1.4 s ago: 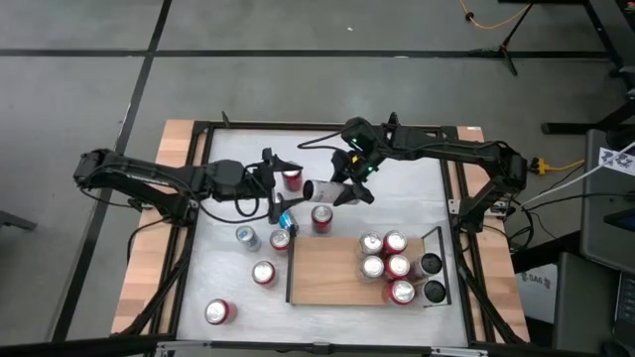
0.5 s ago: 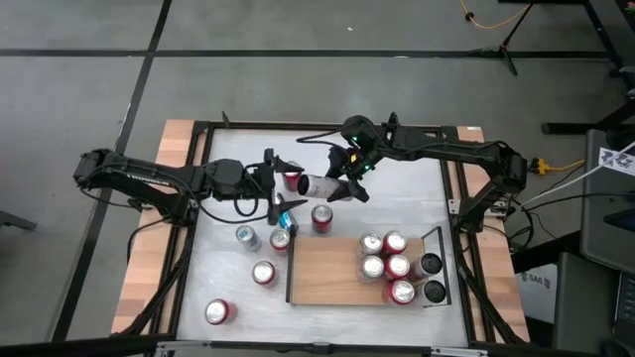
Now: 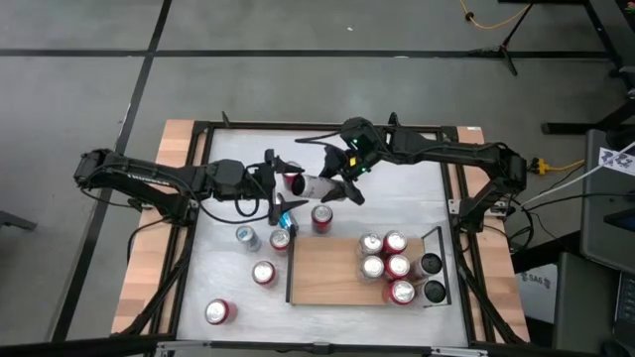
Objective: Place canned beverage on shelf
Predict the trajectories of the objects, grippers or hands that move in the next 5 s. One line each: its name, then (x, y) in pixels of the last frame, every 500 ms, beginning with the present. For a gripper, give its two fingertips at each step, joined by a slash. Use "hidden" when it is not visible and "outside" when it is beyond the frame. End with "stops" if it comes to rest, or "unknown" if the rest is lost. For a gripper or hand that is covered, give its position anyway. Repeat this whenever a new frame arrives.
tall silver can with black lid: (319, 187) (319, 188) (319, 188) (321, 186) (327, 180) (334, 174) (335, 176) (331, 184) (329, 190) stops
robot's left gripper: (306, 171)/(309, 200) (308, 173)/(311, 201) (311, 176)/(314, 194) (311, 174)/(314, 192) (307, 167)/(313, 182) (328, 152)/(338, 164) (328, 160)/(340, 167) (323, 165)/(337, 174) (323, 171)/(337, 180) stops
robot's right gripper: (320, 201)/(314, 187) (320, 201)/(314, 187) (320, 200)/(314, 186) (320, 201)/(314, 184) (339, 173)/(337, 148) (355, 158)/(357, 133) (364, 150)/(368, 123) stops

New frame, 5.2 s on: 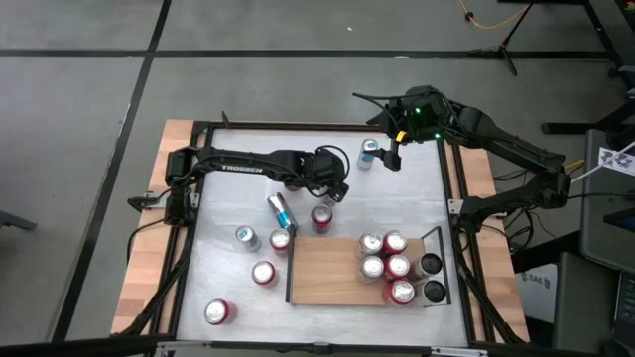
robot's left gripper: (324, 175)/(338, 184) (325, 174)/(338, 184) (324, 173)/(342, 185) (325, 171)/(341, 185) (324, 163)/(339, 179) (309, 161)/(320, 177) (310, 157)/(318, 170) (313, 163)/(321, 175) (315, 167)/(323, 179) (317, 178)/(324, 190) (311, 173)/(319, 186)
robot's right gripper: (364, 151)/(368, 124) (364, 151)/(368, 124) (365, 153)/(369, 126) (368, 156)/(371, 129) (371, 159)/(374, 133) (363, 180)/(365, 154) (353, 187)/(356, 162) (344, 189)/(347, 165) (340, 186)/(345, 162) (339, 177)/(347, 154) (346, 179)/(353, 156)

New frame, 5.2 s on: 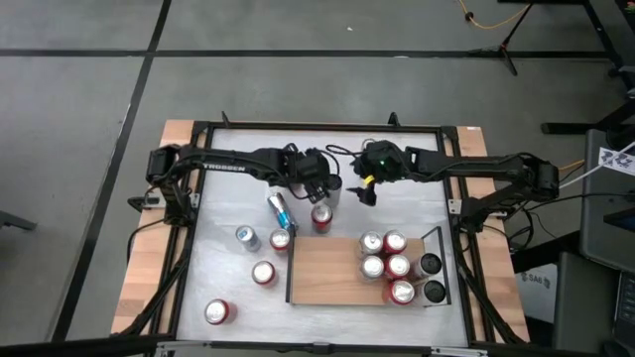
tall silver can with black lid: (331, 192) (331, 193) (332, 194) (332, 194) (332, 194) (332, 194) (332, 194) (332, 194) (332, 194) (332, 194) (346, 193)
robot's left gripper: (310, 166)/(318, 178) (316, 168)/(325, 180) (319, 179)/(327, 191) (312, 182)/(319, 195) (307, 179)/(314, 192) stops
robot's right gripper: (347, 188)/(351, 165) (343, 191)/(347, 168) (342, 180)/(351, 158) (345, 179)/(353, 156) (340, 189)/(341, 165) (333, 195)/(333, 172) (331, 197)/(332, 174) (331, 198)/(332, 175) (331, 198)/(332, 175) (331, 195)/(332, 178) (339, 192)/(339, 178)

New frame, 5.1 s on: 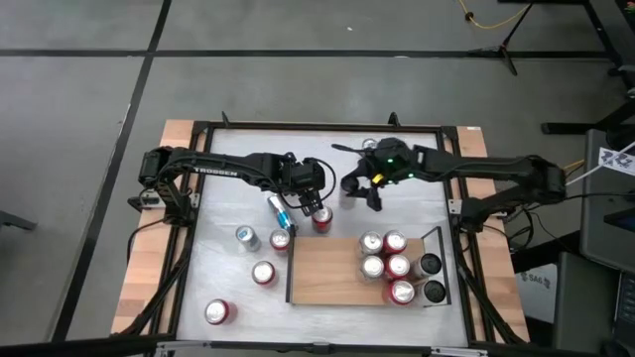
tall silver can with black lid: (348, 192) (394, 187) (417, 203) (419, 213) (411, 211) (402, 205) (389, 208) (395, 211) (412, 220) (417, 227) (417, 236)
robot's right gripper: (346, 193)/(346, 178) (395, 187)/(396, 171) (425, 198)/(424, 184) (421, 211)/(420, 198) (418, 209)/(416, 195) (408, 205)/(407, 191) (390, 212)/(386, 195) (398, 210)/(398, 193) (414, 223)/(413, 207) (419, 231)/(418, 214) (418, 242)/(417, 224)

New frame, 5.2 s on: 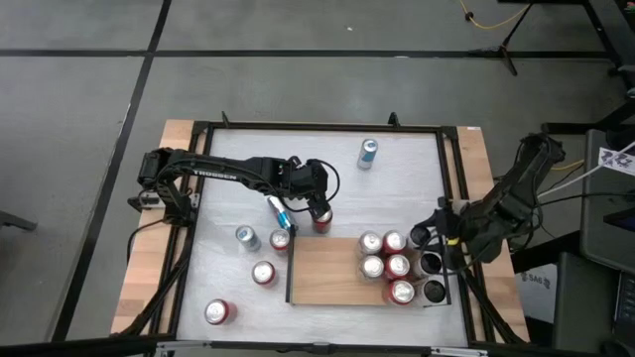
robot's left gripper: (317, 182)/(325, 194) (318, 182)/(326, 194) (318, 182)/(326, 194) (318, 182)/(326, 194) (318, 182)/(327, 194) (319, 182)/(328, 194) (319, 181)/(328, 193) (319, 181)/(328, 193) (316, 175)/(330, 196) (318, 174)/(332, 196) (331, 171)/(346, 192)
robot's right gripper: (416, 245)/(416, 227) (416, 246)/(415, 228) (416, 247)/(415, 229) (417, 249)/(416, 231) (420, 255)/(417, 230) (420, 247)/(418, 222) (422, 236)/(420, 211) (420, 224)/(421, 198) (420, 222)/(421, 196) (419, 203)/(427, 178) (420, 198)/(429, 174)

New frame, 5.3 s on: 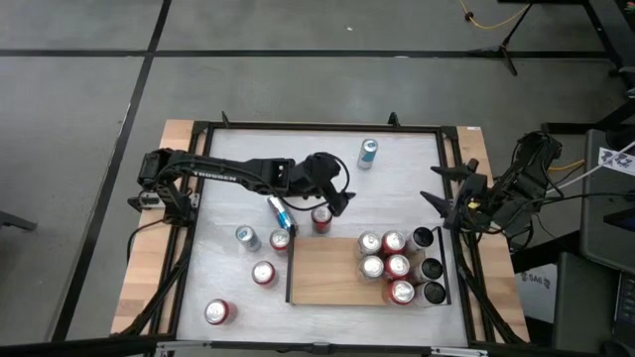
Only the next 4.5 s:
red soda can: (321, 219) (321, 219) (321, 219) (321, 219) (321, 219) (321, 219) (321, 219) (323, 217) (329, 214) (337, 220)
robot's left gripper: (340, 174)/(355, 194) (320, 190)/(341, 203) (312, 199)/(335, 207) (313, 201)/(336, 210) (313, 207)/(336, 216) (313, 212)/(335, 221) (315, 212)/(333, 220) (316, 209)/(332, 217) (322, 204)/(335, 217) (334, 210)/(342, 227)

